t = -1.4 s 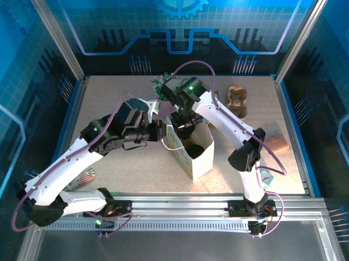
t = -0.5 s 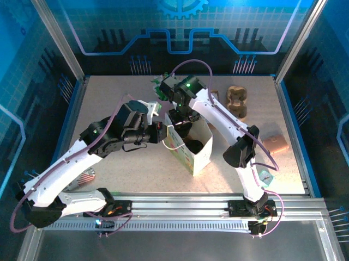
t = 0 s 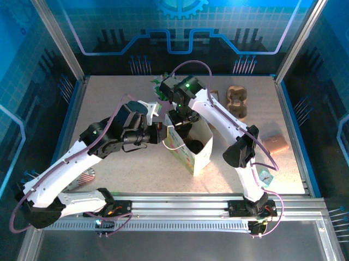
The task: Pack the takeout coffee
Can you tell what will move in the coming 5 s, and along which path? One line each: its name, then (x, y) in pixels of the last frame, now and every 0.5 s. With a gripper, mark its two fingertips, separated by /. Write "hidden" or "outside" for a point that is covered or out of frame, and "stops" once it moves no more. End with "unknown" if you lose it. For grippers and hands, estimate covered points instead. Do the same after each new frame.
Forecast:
coffee cup with black lid: (183, 129) (183, 130) (184, 131) (185, 133) (188, 137) (190, 140) (191, 141) (190, 141) (189, 139) (186, 136) (185, 135)
coffee cup with black lid: (194, 149) (194, 149) (194, 149) (194, 150) (194, 153) (194, 156) (194, 157) (194, 157) (194, 155) (193, 152) (193, 150)
robot's right gripper: (178, 127)/(189, 123) (179, 131)/(190, 127) (181, 132)/(192, 128) (182, 130)/(192, 126) (186, 137)/(196, 132) (186, 141)/(197, 136) (187, 143)/(198, 138) (188, 142)/(198, 138) (185, 138)/(196, 134) (182, 136)/(192, 132) (181, 136)/(192, 132)

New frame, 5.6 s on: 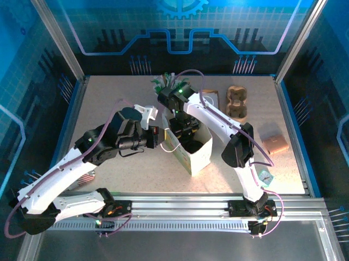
robot's left gripper: (165, 134)/(166, 134) (166, 134)/(166, 134) (167, 136)/(167, 136) (167, 136)/(168, 136) (168, 137)/(168, 137) (168, 137)/(169, 137) (169, 138)/(169, 138) stops

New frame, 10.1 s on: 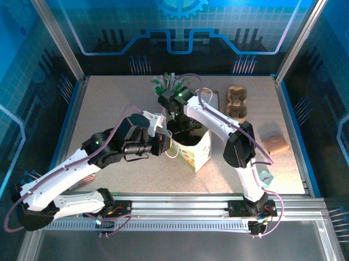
robot's right gripper: (174, 139)/(193, 131) (174, 139)/(193, 131) (176, 137)/(194, 130) (175, 135)/(194, 127) (174, 133)/(194, 125) (176, 132)/(196, 124) (177, 131)/(197, 123) (178, 131)/(198, 123) (179, 128)/(200, 120) (180, 124)/(201, 116) (180, 119)/(202, 112)

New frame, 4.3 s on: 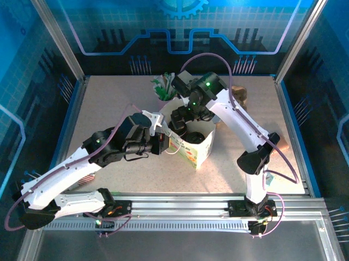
robot's left gripper: (169, 141)/(170, 141) (169, 141)/(170, 141) (169, 141)/(169, 141) (168, 138)/(171, 139) (166, 134)/(173, 135) (163, 122)/(178, 126) (152, 96)/(171, 100) (155, 75)/(172, 74) (175, 78)/(186, 78) (175, 79)/(185, 80) (179, 83)/(189, 83)
robot's right gripper: (180, 125)/(201, 117) (180, 121)/(201, 113) (181, 117)/(204, 110) (182, 116)/(205, 109) (186, 115)/(208, 108) (198, 105)/(221, 101) (208, 103)/(230, 100) (209, 114)/(231, 111) (207, 117)/(228, 114) (207, 118)/(228, 114) (207, 120)/(227, 116)

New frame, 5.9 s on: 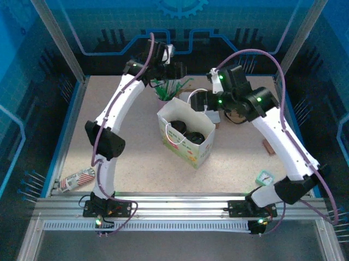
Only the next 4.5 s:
brown paper-wrapped straw: (178, 93) (178, 93) (178, 93) (178, 93) (178, 93) (180, 89) (187, 85) (187, 103) (187, 121) (188, 132)
robot's left gripper: (171, 73)/(183, 72) (150, 72)/(168, 69) (133, 90)/(153, 88) (122, 104)/(143, 101) (119, 112)/(139, 109) (117, 115)/(138, 113) (116, 118)/(137, 116) stops
robot's right gripper: (194, 102)/(212, 100) (184, 86)/(198, 85) (183, 87)/(196, 86) (184, 88)/(192, 87) (186, 86)/(188, 86) (187, 82)/(187, 82) (204, 71)/(204, 71) (229, 100)/(229, 100) (204, 120)/(204, 119) (185, 123)/(197, 117)

